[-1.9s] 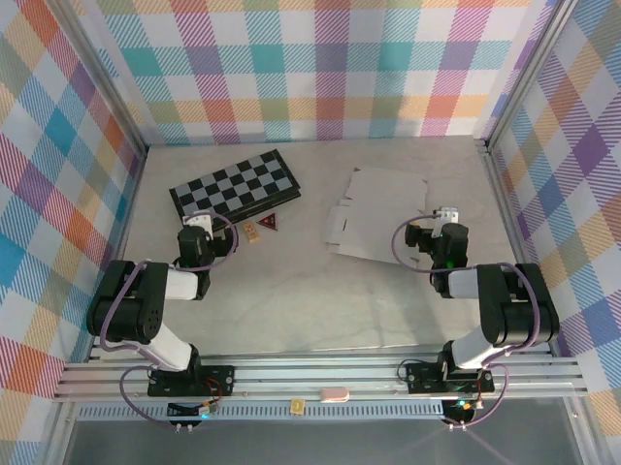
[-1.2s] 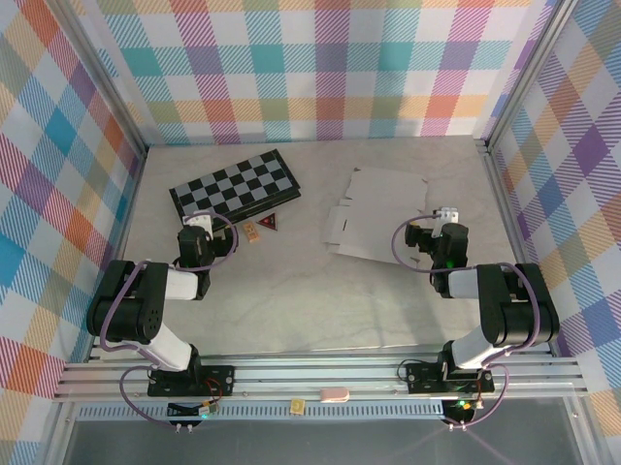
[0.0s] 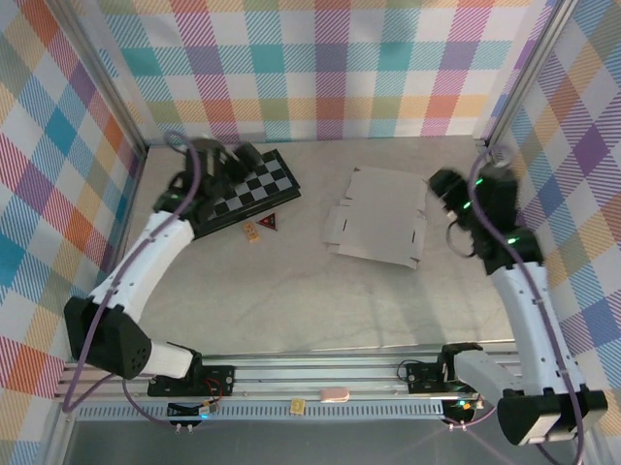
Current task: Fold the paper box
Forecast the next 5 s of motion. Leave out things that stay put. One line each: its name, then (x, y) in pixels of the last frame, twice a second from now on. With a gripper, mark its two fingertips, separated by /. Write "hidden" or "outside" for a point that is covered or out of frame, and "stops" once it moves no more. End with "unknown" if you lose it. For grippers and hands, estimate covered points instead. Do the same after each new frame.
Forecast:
white paper box: (378, 215) (378, 215) (378, 210) (376, 188) (376, 186) (376, 186) (383, 182) (396, 171) (387, 187) (359, 226) (355, 232)
robot's left gripper: (234, 172)/(253, 153) (289, 253)/(305, 243) (294, 251)/(309, 242) (286, 246)/(303, 238) (291, 218)/(313, 227) (311, 203)/(332, 222) (332, 186)/(350, 202) (347, 185)/(347, 185) (326, 188)/(326, 188) (305, 232)/(305, 232) (307, 220)/(307, 220)
robot's right gripper: (436, 178)/(452, 196) (381, 261)/(387, 280) (377, 245)/(379, 258) (378, 222)/(378, 222) (394, 180)/(394, 180) (397, 192)/(397, 192) (403, 190)/(403, 190) (418, 146)/(420, 170) (438, 102)/(444, 131) (366, 172)/(377, 194) (339, 176)/(347, 196)

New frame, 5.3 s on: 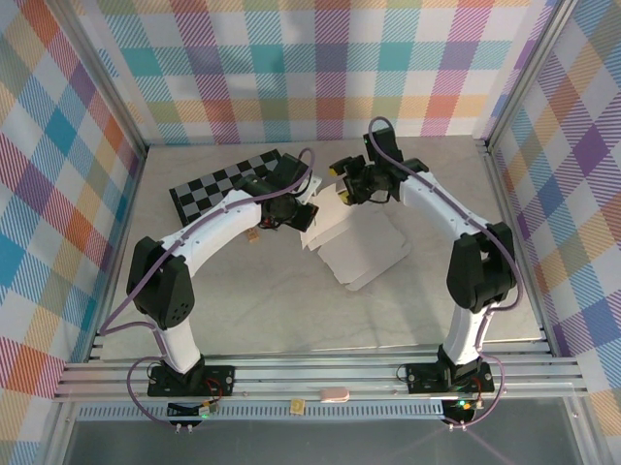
robot's left gripper: (308, 220)/(308, 220) (307, 223)/(307, 223) (307, 225)/(307, 225) (307, 227)/(307, 227) (305, 226)/(305, 226) (286, 203)/(302, 199) (306, 199)/(318, 188) (301, 209)/(310, 194) (305, 206)/(311, 194) (304, 206)/(307, 200) (312, 217)/(320, 210)
robot's right gripper: (333, 174)/(340, 192) (339, 186)/(343, 195) (341, 189)/(344, 197) (343, 190)/(344, 197) (346, 191)/(346, 191) (351, 185)/(351, 185) stops

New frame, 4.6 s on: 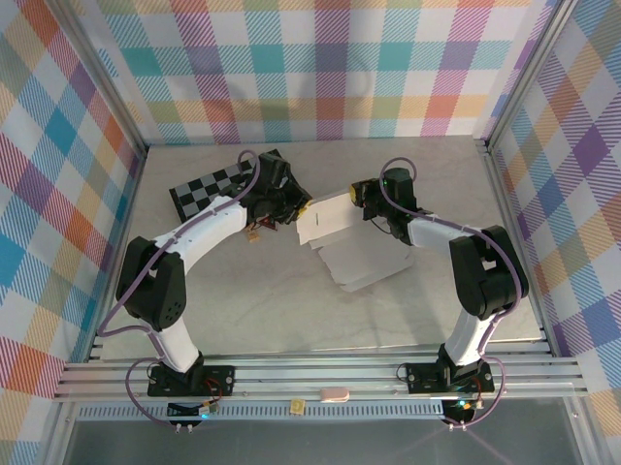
white paper box: (357, 235) (357, 234) (359, 236) (360, 237) (358, 235) (356, 233) (353, 233) (349, 233) (346, 233) (347, 229) (349, 225)
robot's left gripper: (305, 207)/(308, 202) (311, 220)/(321, 213) (312, 211)/(323, 202) (314, 197)/(326, 188) (313, 209)/(325, 199) (320, 202)/(330, 191) (323, 200)/(327, 195) (317, 197)/(317, 197) (315, 192)/(315, 192) (316, 189)/(316, 189) (314, 190)/(316, 187)
robot's right gripper: (352, 188)/(352, 188) (352, 187)/(352, 187) (352, 188)/(352, 188) (352, 189)/(352, 189) (353, 189)/(353, 189) (353, 186)/(353, 186) (353, 189)/(353, 189) (358, 194)/(357, 201) (352, 181)/(350, 191) (348, 182)/(347, 190) (347, 183)/(347, 183)

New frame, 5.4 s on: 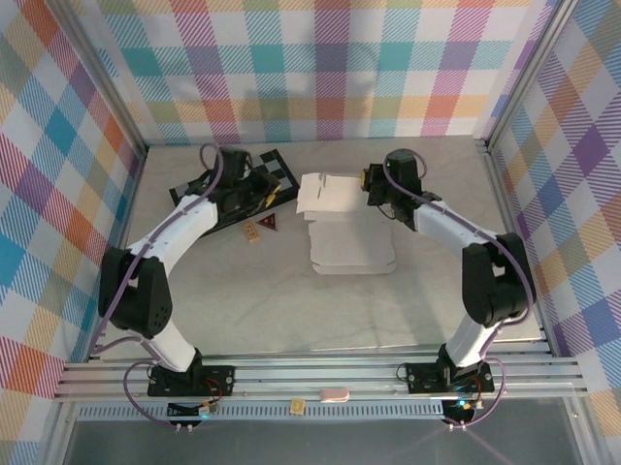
white paper box: (350, 222) (352, 221) (353, 220) (355, 219) (359, 218) (362, 222) (363, 222) (366, 234) (359, 227) (353, 219) (355, 220)
robot's left gripper: (275, 195)/(279, 188) (295, 214)/(297, 208) (307, 216)/(308, 209) (316, 212)/(318, 204) (323, 212)/(329, 205) (315, 226)/(328, 221) (277, 213)/(285, 211) (290, 229)/(299, 228) (286, 225)/(297, 226) (269, 215)/(279, 214) (285, 226)/(294, 227)
robot's right gripper: (363, 176)/(363, 176) (376, 175)/(376, 175) (380, 176)/(380, 176) (382, 175)/(382, 175) (381, 177)/(381, 177) (379, 179)/(379, 179) (367, 175)/(367, 175) (357, 191)/(357, 191) (354, 187)/(354, 187) (346, 186)/(346, 186) (347, 188)/(347, 188)

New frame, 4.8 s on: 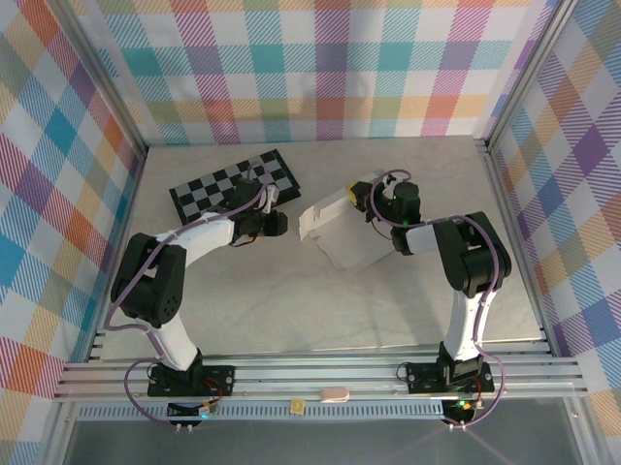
robot's left gripper: (276, 225)/(285, 225) (298, 228)/(307, 231) (305, 228)/(315, 231) (307, 226)/(319, 230) (312, 229)/(323, 233) (313, 223)/(324, 227) (312, 218)/(325, 222) (313, 214)/(324, 216) (317, 212)/(320, 213) (315, 210)/(316, 210) (308, 213)/(310, 213)

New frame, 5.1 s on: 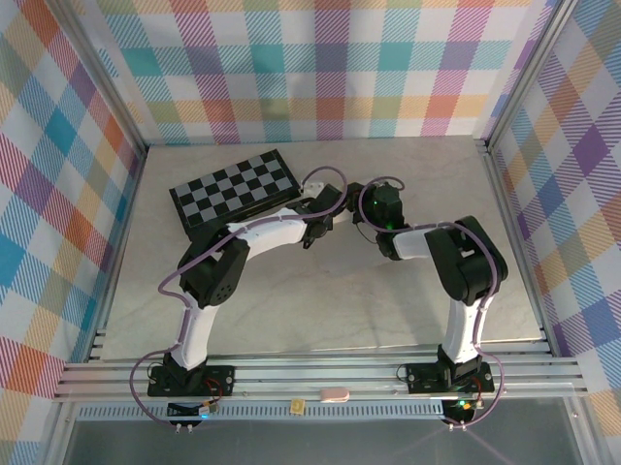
white paper box: (350, 222) (339, 225) (331, 228) (329, 232) (328, 237) (326, 238) (324, 237) stops
robot's left gripper: (308, 213)/(309, 213) (297, 207)/(298, 207) (284, 214)/(285, 214) (280, 222)/(281, 223) (283, 221)/(284, 221) (285, 220)/(286, 221) (285, 223)/(286, 223) stops
robot's right gripper: (343, 187)/(343, 187) (378, 166)/(380, 186) (379, 177)/(386, 194) (358, 190)/(366, 205) (368, 190)/(375, 199) (355, 200)/(363, 211) (380, 204)/(384, 208) (367, 215)/(370, 218) (362, 218)/(366, 222) (354, 219)/(358, 221) (351, 221)/(357, 224)

